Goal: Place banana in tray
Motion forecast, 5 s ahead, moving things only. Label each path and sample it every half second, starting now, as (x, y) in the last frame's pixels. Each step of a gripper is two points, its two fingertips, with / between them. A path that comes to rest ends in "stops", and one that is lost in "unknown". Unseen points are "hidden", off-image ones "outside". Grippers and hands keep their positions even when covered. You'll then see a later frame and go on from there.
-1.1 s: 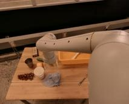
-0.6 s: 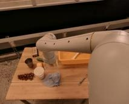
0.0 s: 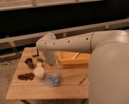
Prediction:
robot's right gripper: (45, 68)/(58, 67) (45, 68)/(58, 67) (45, 68)/(58, 67) (51, 64)/(62, 63) (56, 57)/(67, 56) (53, 51)/(64, 51) (50, 47)/(60, 46) (46, 46)/(55, 46) (44, 48)/(53, 48) (43, 49)/(52, 49) (40, 50)/(49, 50)

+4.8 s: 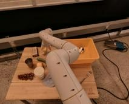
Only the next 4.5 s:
small yellow banana: (45, 51) (45, 51) (44, 51) hidden hidden (54, 45) (60, 45) (65, 47) (66, 53) (66, 56)
robot's right gripper: (41, 50)/(50, 49) (40, 51)/(49, 50) (41, 52)/(45, 51) (45, 52)/(45, 51) (48, 48)/(48, 47) (53, 43)/(53, 43) (58, 43)/(60, 43) (60, 46)/(70, 46) (60, 46)/(73, 47) (60, 46)/(73, 47)

